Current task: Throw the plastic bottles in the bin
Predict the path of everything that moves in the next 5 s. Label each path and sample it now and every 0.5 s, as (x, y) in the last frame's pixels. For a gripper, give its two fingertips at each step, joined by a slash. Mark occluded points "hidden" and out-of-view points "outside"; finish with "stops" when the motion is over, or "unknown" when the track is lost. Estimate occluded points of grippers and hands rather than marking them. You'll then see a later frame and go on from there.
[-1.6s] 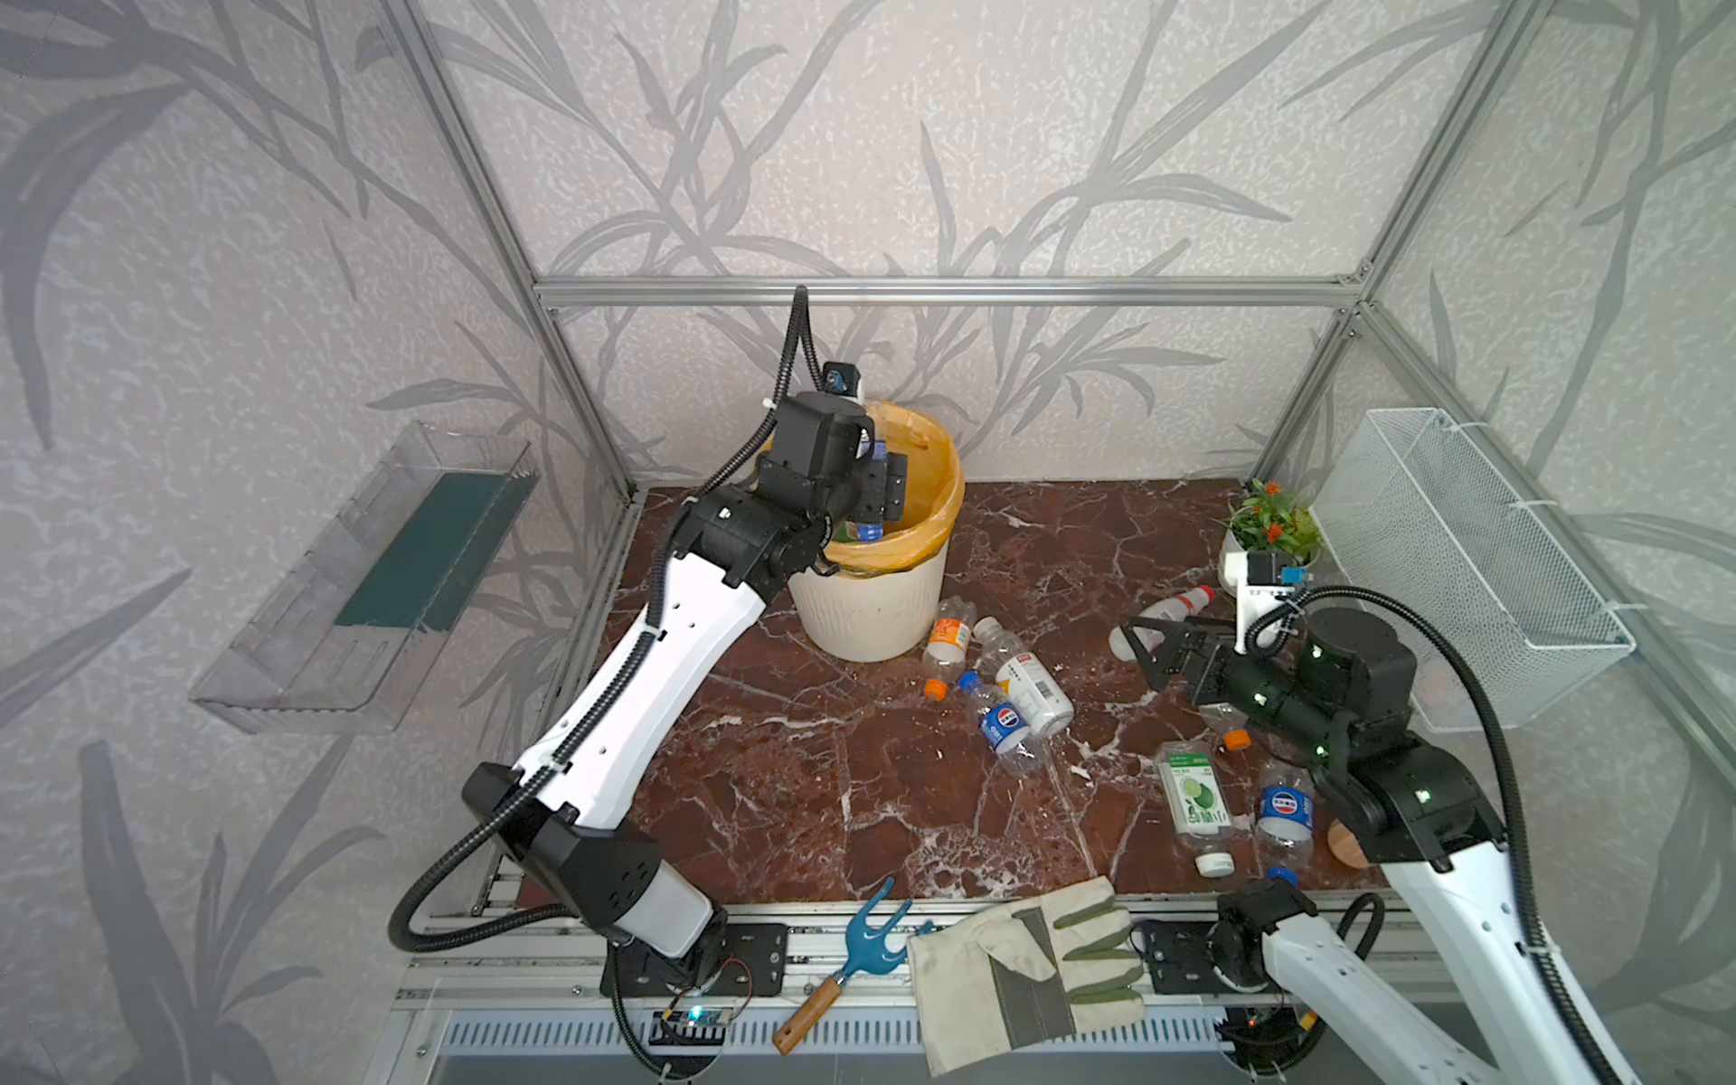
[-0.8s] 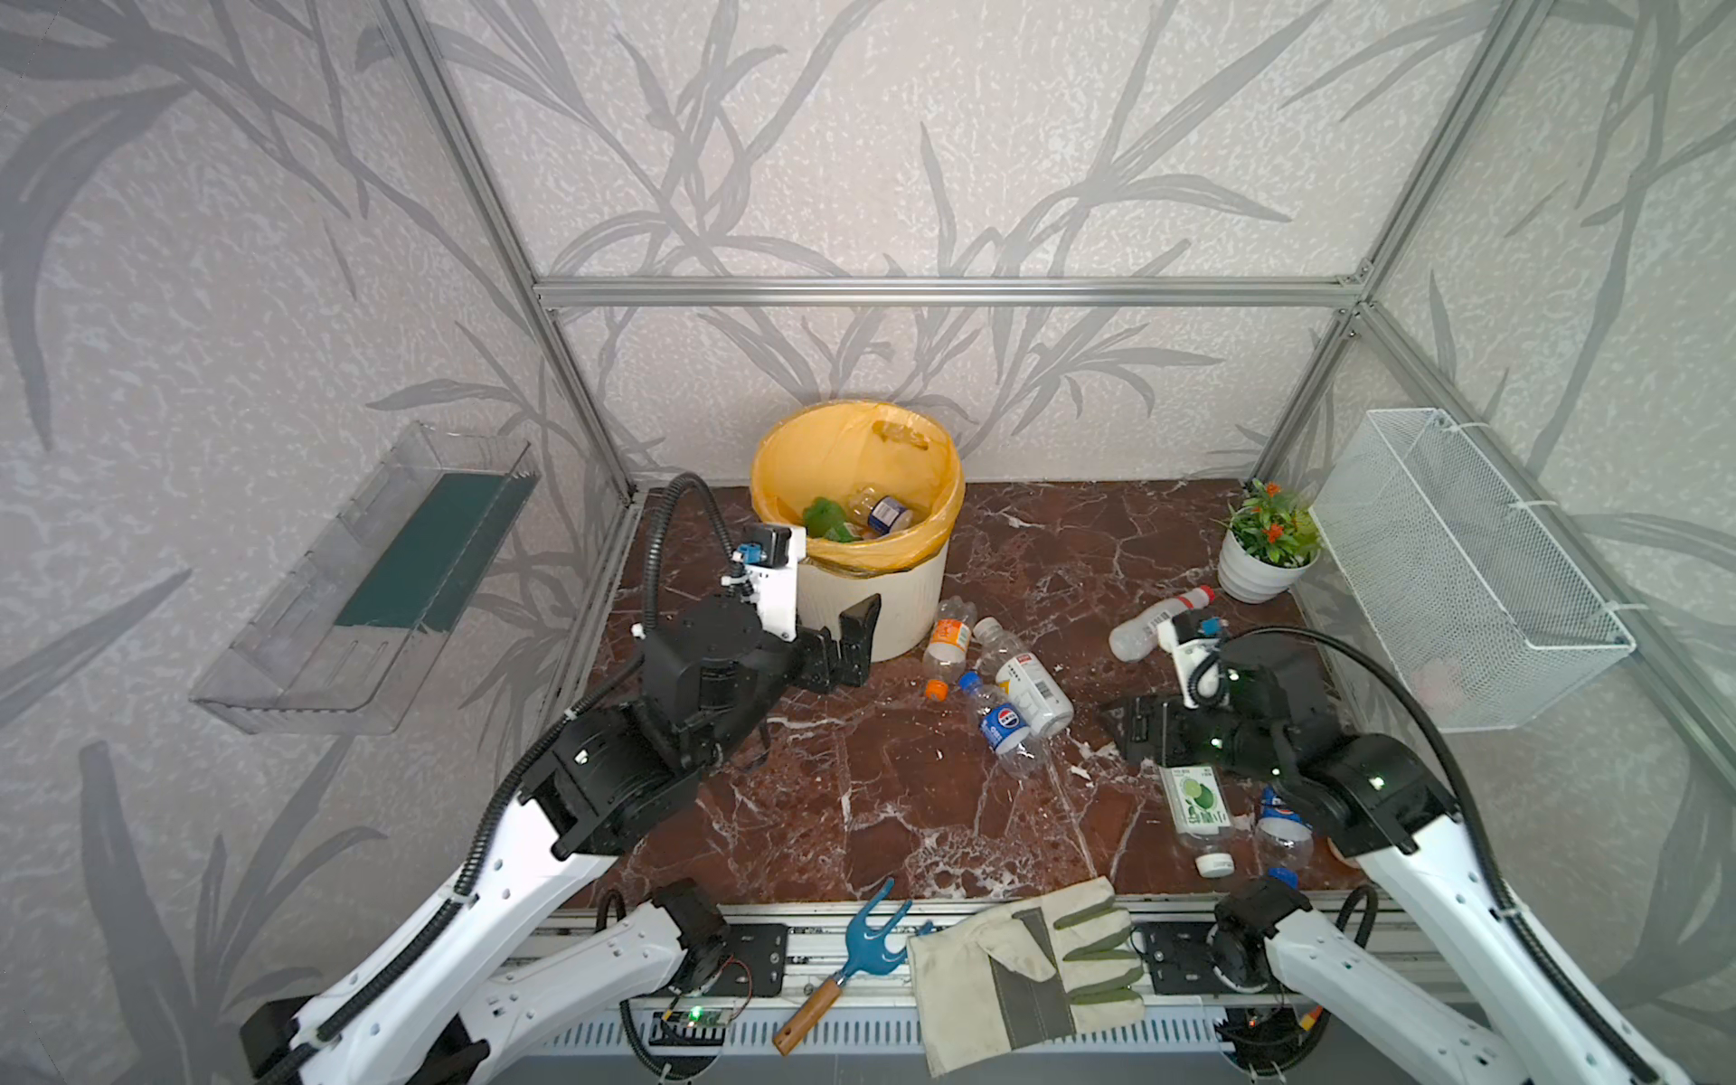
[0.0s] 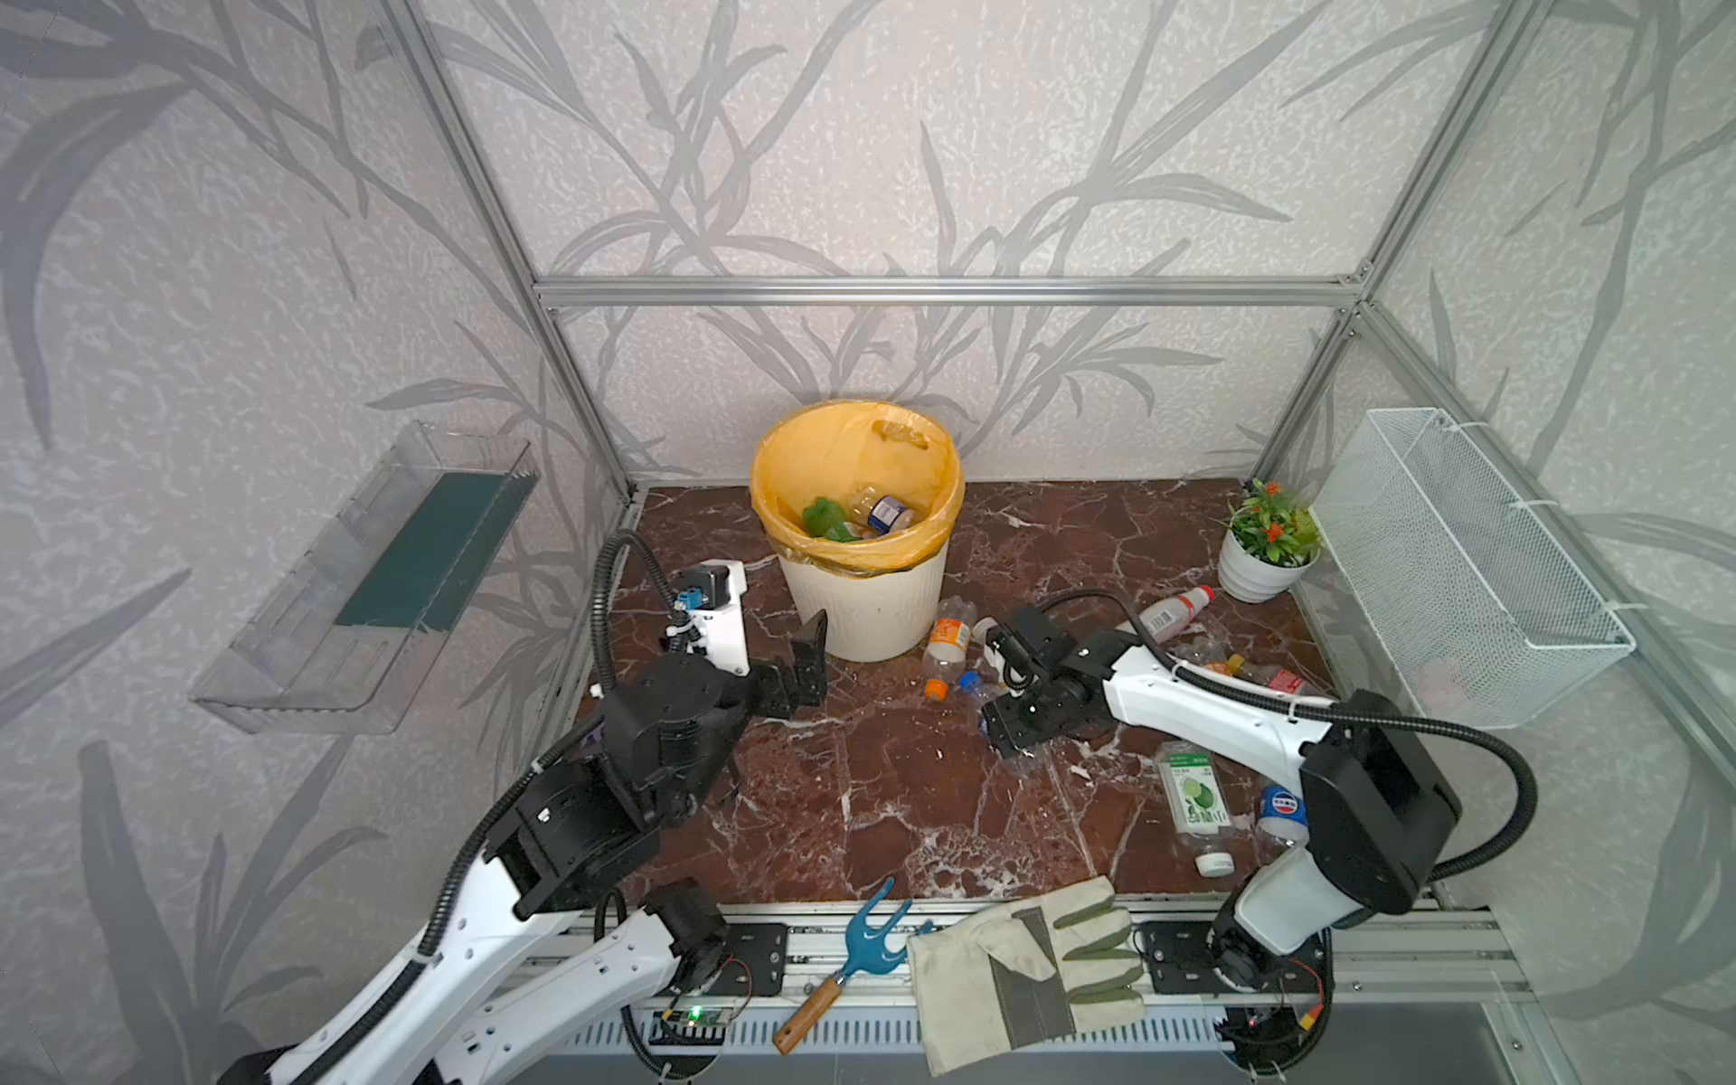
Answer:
small blue-capped Pepsi bottle: (1001, 724) (1004, 717) (1020, 689) (993, 538) (909, 496) (879, 513) stops
white-label clear bottle: (1023, 681) (1023, 681) (1022, 681) (1020, 681) (1020, 681) (1020, 681) (1020, 681) (1022, 677) (1034, 660) (1061, 617) (988, 474)
robot's left gripper: (740, 608)/(827, 616) (740, 609)/(827, 617) (738, 611)/(825, 617) (733, 629)/(819, 631) (738, 635)/(822, 637) (753, 641)/(836, 643) (759, 651)/(840, 650) (789, 662)/(866, 666) (791, 663)/(867, 668) (782, 661)/(858, 665) (774, 665)/(851, 667)
robot's right gripper: (990, 741)/(1034, 722) (975, 745)/(1012, 726) (990, 701)/(1019, 691) (1006, 588)/(1038, 575) (858, 427)/(918, 420) (990, 498)/(1060, 467) (1057, 684)/(1121, 665) (1018, 711)/(1065, 699) (1008, 703)/(1043, 695) (1041, 643)/(1077, 636) (977, 526)/(1009, 519)

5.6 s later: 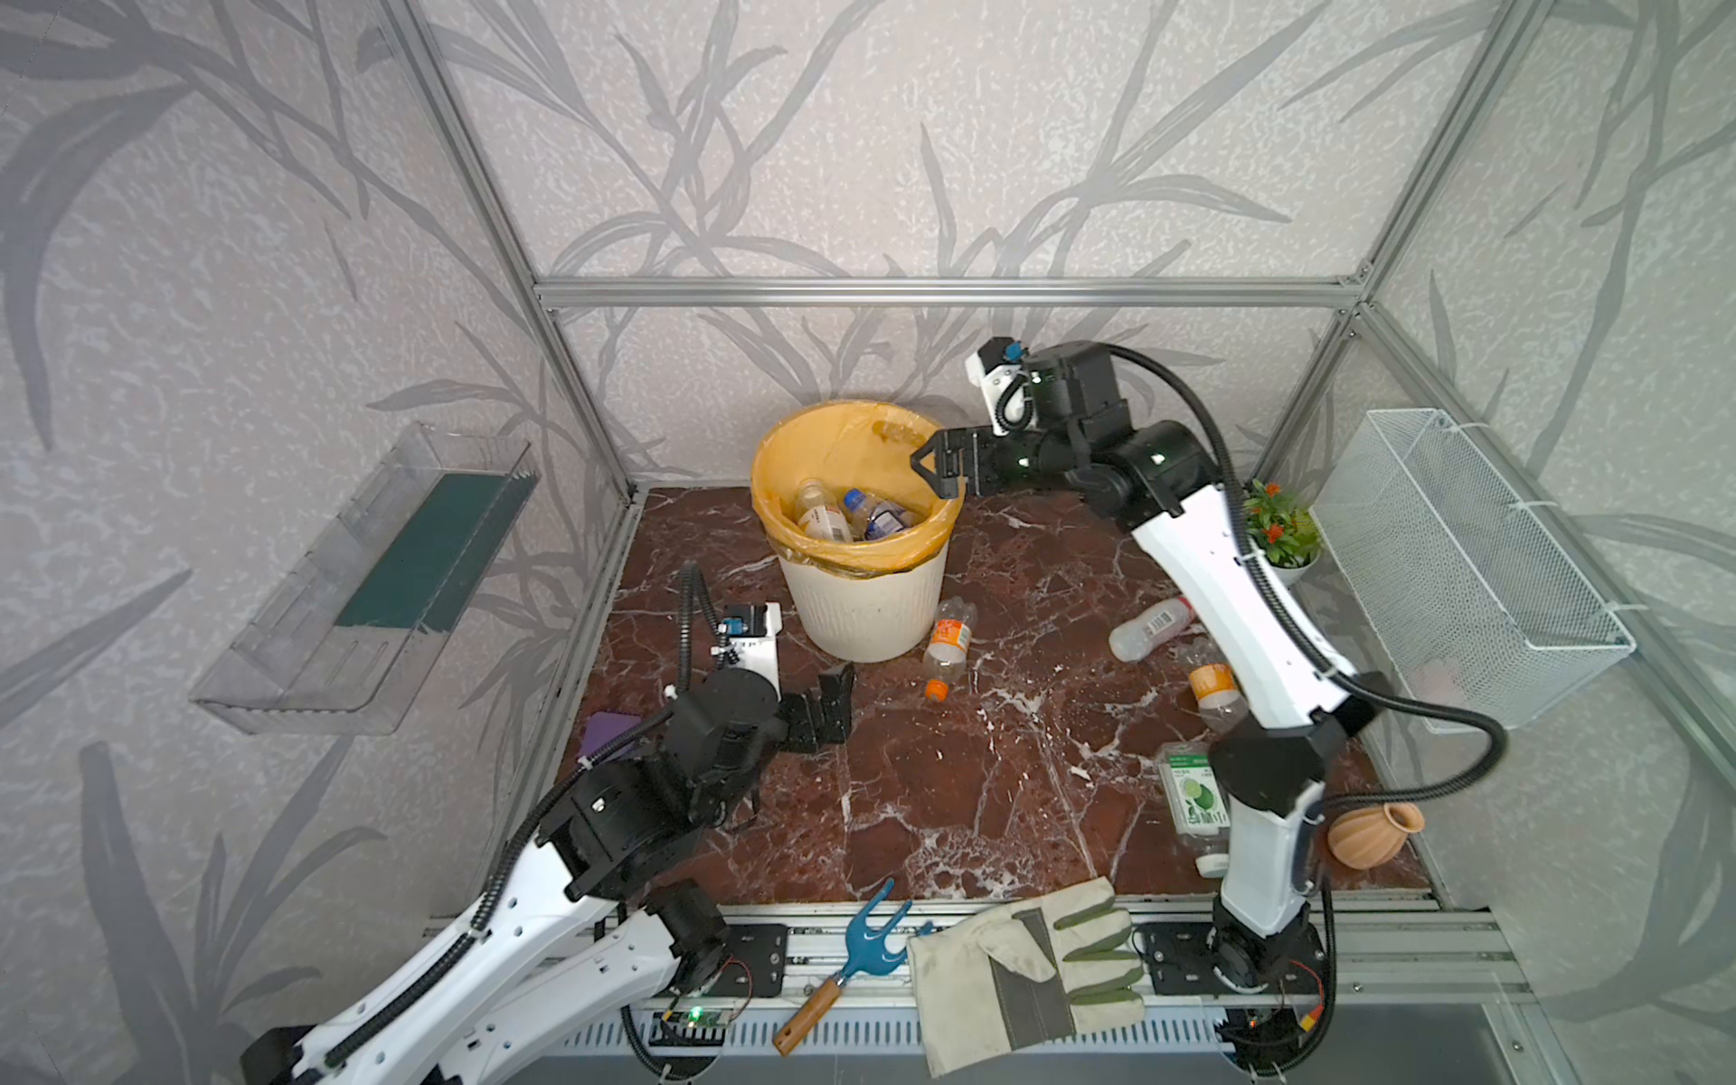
green-label square bottle: (1193, 803) (1193, 803) (1193, 803) (1191, 801) (1186, 798) (1180, 759) (1172, 711) (1165, 663) (1073, 605) (959, 545) (868, 496)
robot's left gripper: (776, 666)/(853, 668) (844, 676)/(920, 689) (889, 673)/(966, 693) (878, 667)/(956, 686) (876, 667)/(954, 685) (877, 669)/(955, 688) (863, 671)/(941, 688) (799, 656)/(880, 661) (757, 657)/(837, 650) (764, 664)/(845, 659) (789, 663)/(868, 666)
robot's right gripper: (911, 460)/(974, 451) (1126, 539)/(1201, 532) (1181, 676)/(1255, 710) (1165, 761)/(1236, 804) (1161, 773)/(1231, 815) (1115, 770)/(1182, 800) (1130, 779)/(1179, 795) (1135, 678)/(1180, 692) (987, 518)/(1028, 515) (881, 413)/(952, 401) (1166, 571)/(1252, 585)

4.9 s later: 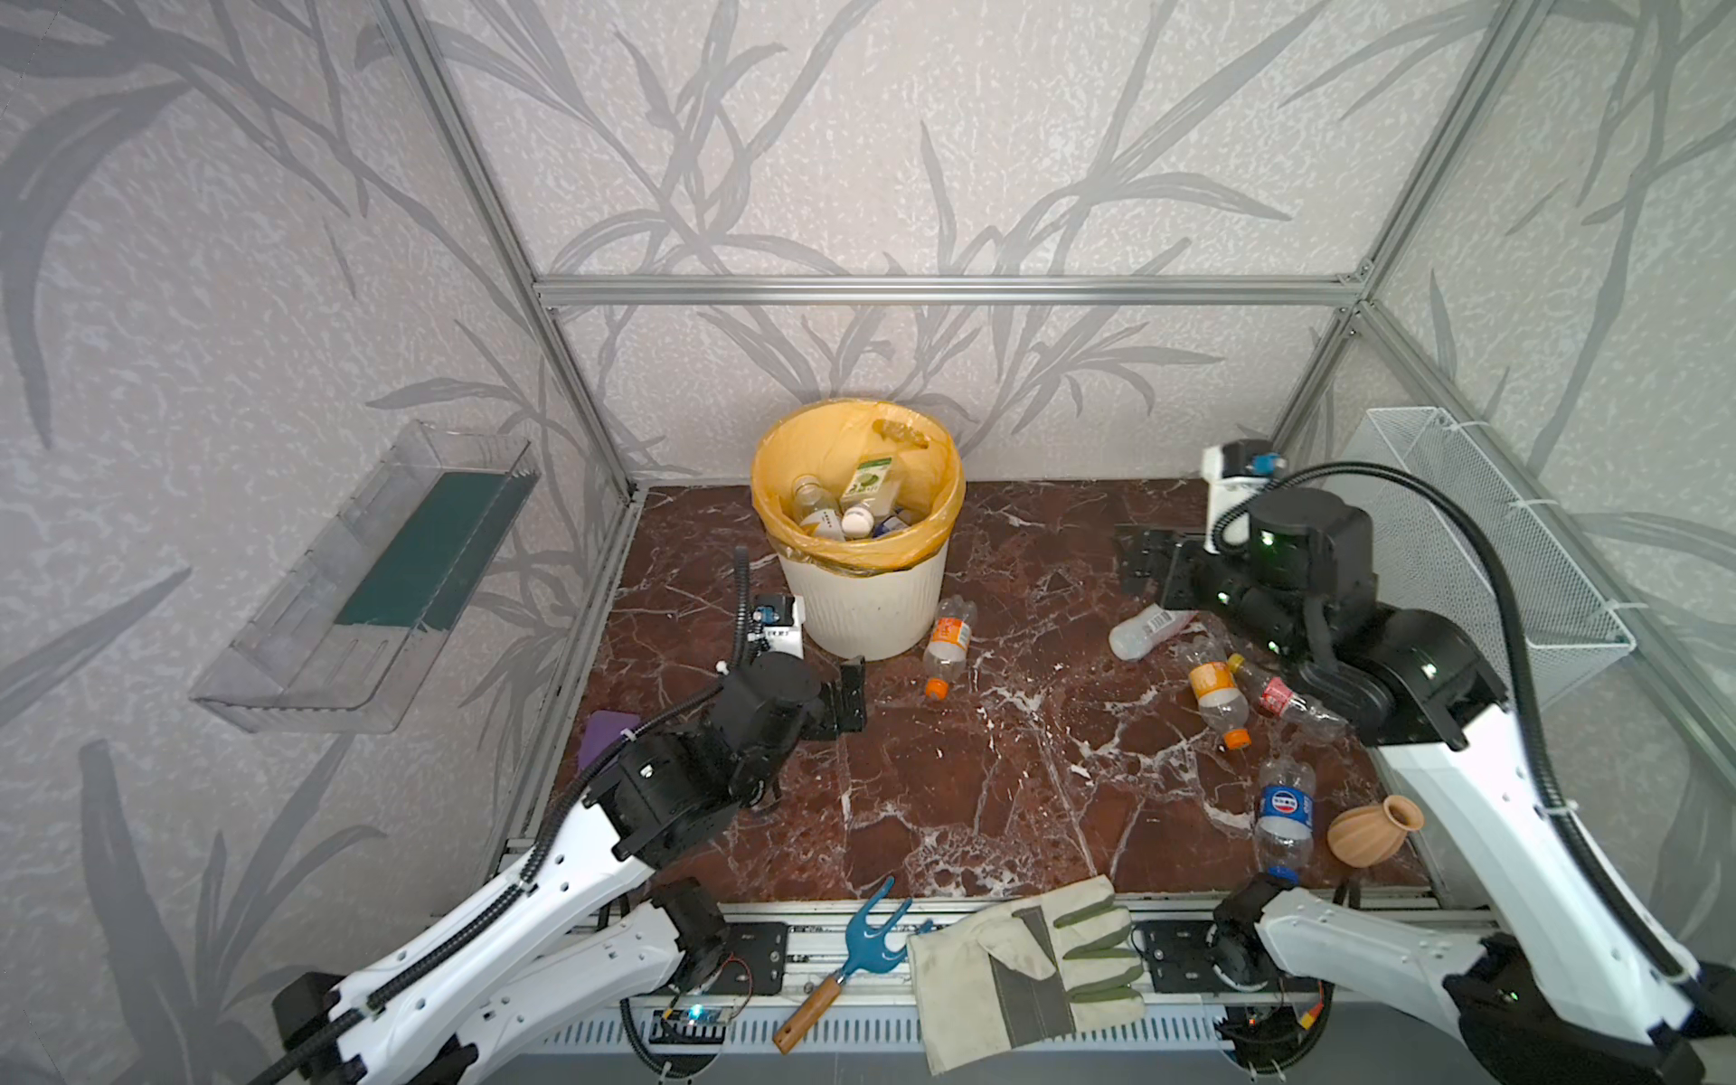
blue-capped Pepsi bottle: (1283, 816) (1283, 816) (1283, 816) (1283, 816) (1248, 784) (1248, 776) (1240, 715) (1233, 655) (1150, 578) (920, 418) (860, 457)
robot's left gripper: (783, 662)/(862, 664) (810, 659)/(887, 665) (823, 662)/(898, 671) (827, 663)/(902, 671) (829, 664)/(904, 673) (824, 663)/(899, 672) (789, 658)/(868, 660) (775, 664)/(855, 664) (773, 667)/(852, 662) (769, 678)/(847, 669) (786, 683)/(864, 679)
robot's right gripper: (1110, 533)/(1193, 534) (1232, 724)/(1319, 765) (1238, 753)/(1315, 807) (1237, 770)/(1305, 831) (1226, 761)/(1288, 821) (1210, 777)/(1248, 815) (1208, 738)/(1234, 771) (1236, 674)/(1255, 705) (1118, 571)/(1142, 583) (887, 409)/(926, 420) (913, 436)/(976, 438)

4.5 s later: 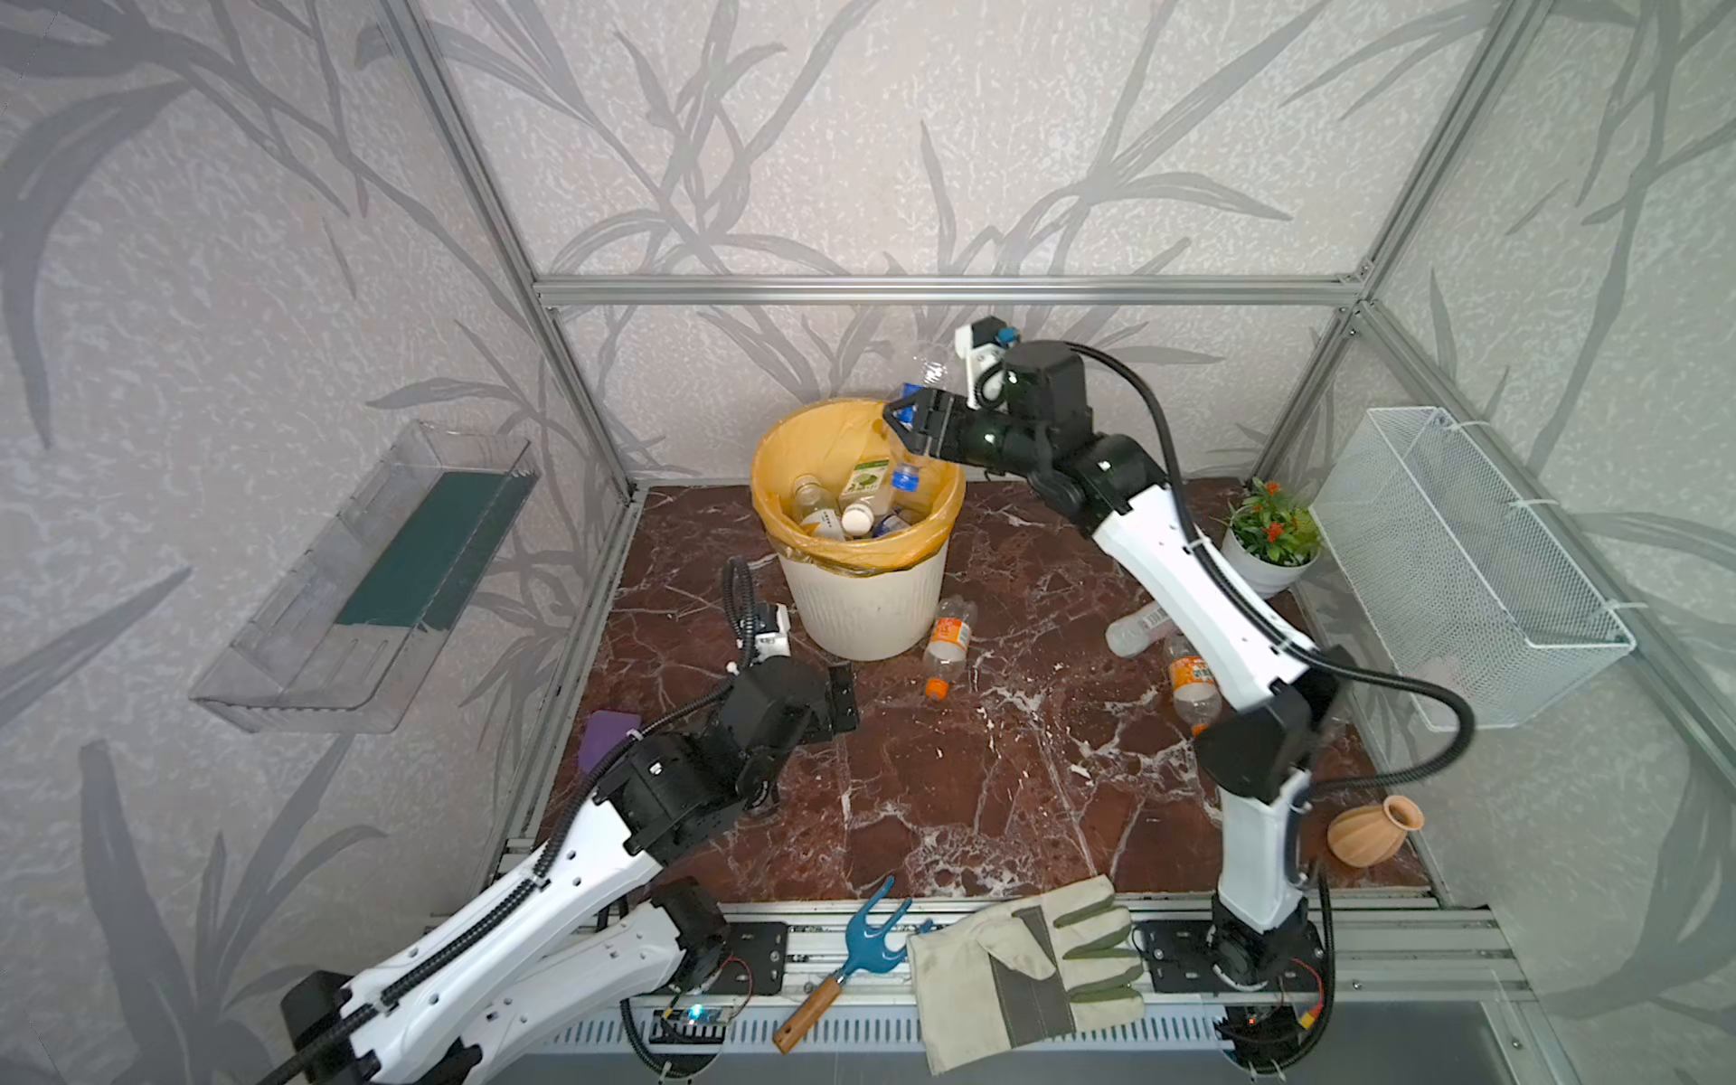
blue-capped Pepsi bottle: (920, 418) (860, 457) (827, 477) (833, 483) (833, 483) (833, 483) (833, 483) (833, 483) hidden hidden hidden
orange-capped soda bottle: (947, 646) (947, 646) (947, 646) (947, 646) (953, 646) (962, 646) (973, 646) (966, 621) (907, 480) hidden (909, 505)
robot's left gripper: (769, 678)/(847, 669) (786, 683)/(863, 679) (852, 682)/(927, 685) (906, 683)/(973, 688) (915, 666)/(975, 672) (931, 652)/(972, 659) (939, 665)/(975, 674) (954, 642)/(998, 654) (849, 502)/(899, 505) (841, 462)/(919, 471) (824, 504)/(901, 516)
robot's right gripper: (888, 410)/(926, 420) (913, 435)/(975, 438) (1110, 508)/(1169, 525) (1171, 599)/(1227, 628) (1174, 610)/(1232, 638) (1176, 617)/(1234, 643) (1177, 620)/(1236, 647) (1175, 627)/(1233, 653) (1170, 643)/(1226, 669) (1179, 650)/(1238, 675) (1182, 664)/(1245, 693)

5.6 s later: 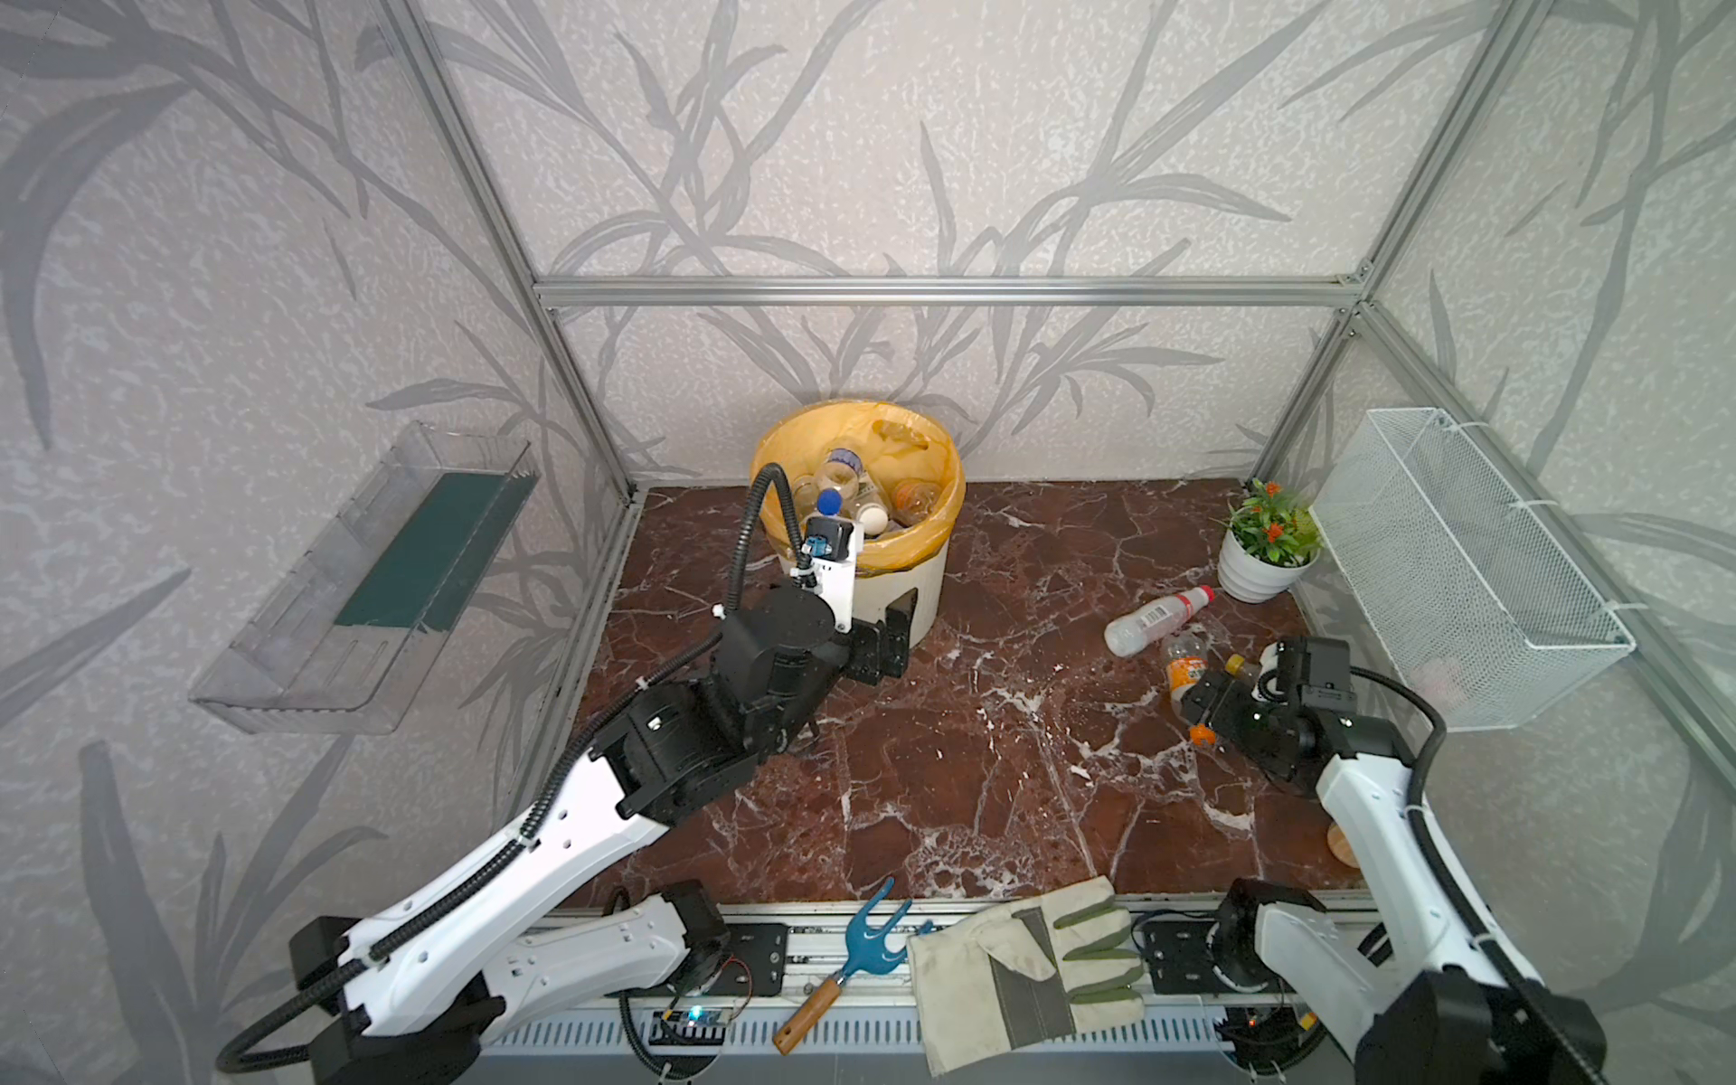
orange-capped soda bottle: (1191, 686) (1191, 686) (1191, 684) (1191, 684) (1065, 605) (938, 527) (860, 489) (855, 510) stops
robot's left gripper: (839, 574)/(915, 595) (792, 611)/(871, 624) (784, 612)/(864, 620) (778, 614)/(858, 620) (744, 621)/(825, 613) (719, 645)/(798, 628) (708, 655)/(789, 639) (741, 645)/(820, 636) (763, 640)/(841, 640) stops
robot's right gripper: (1184, 698)/(1246, 739) (1176, 677)/(1231, 705) (1164, 671)/(1206, 688) (1165, 675)/(1196, 686) (1164, 618)/(1190, 627) (990, 475)/(1015, 476) (913, 427)/(971, 426) (1151, 548)/(1220, 571) (1228, 672)/(1298, 714) (1255, 678)/(1303, 741) (1301, 685)/(1286, 755)

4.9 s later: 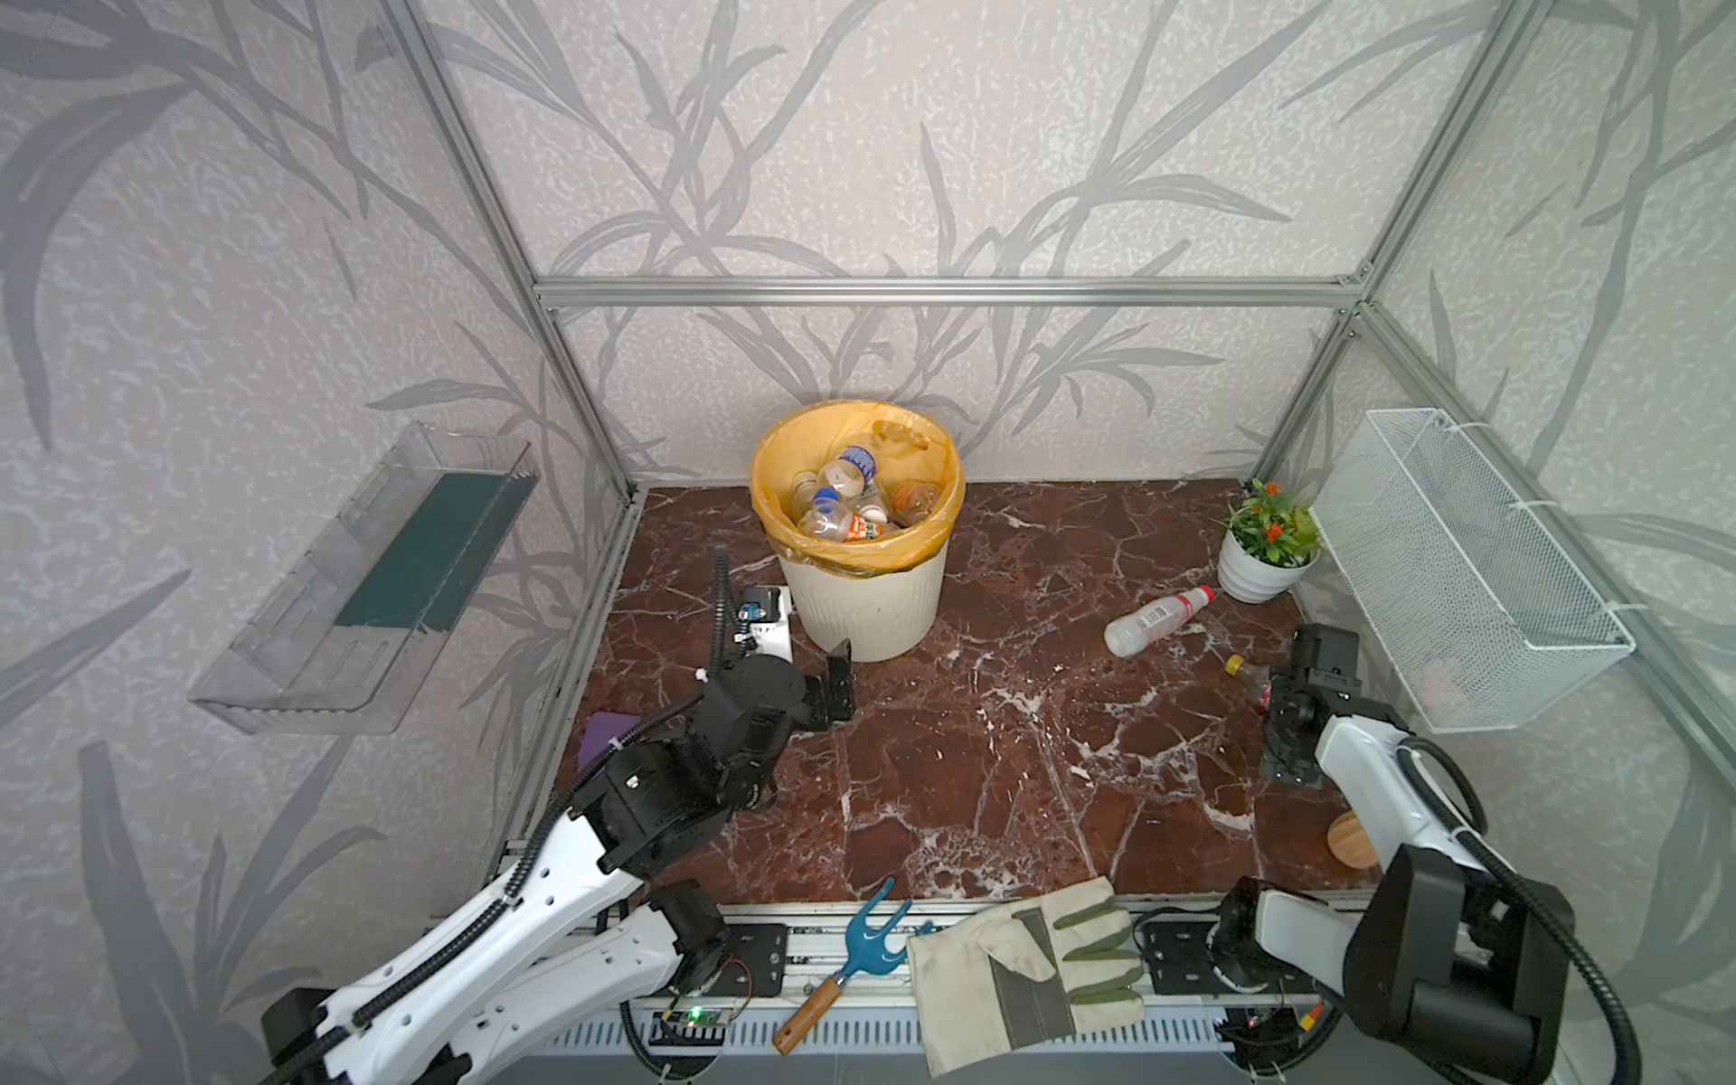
red-label bottle with yellow cap: (1291, 697) (1289, 694) (1287, 691) (1284, 688) (1276, 687) (1251, 702) (1219, 716) (1203, 675) (1135, 581) (1007, 481) (936, 434)
robot's right gripper: (1294, 691)/(1285, 762) (1305, 691)/(1280, 755) (1316, 694)/(1291, 750) (1310, 680)/(1287, 731) (1297, 679)/(1284, 717) (1271, 688)/(1263, 726) (1237, 700)/(1233, 739) (1224, 655)/(1222, 694) (1148, 534)/(1158, 562) (1003, 442)/(1024, 456) (902, 403)/(958, 415)

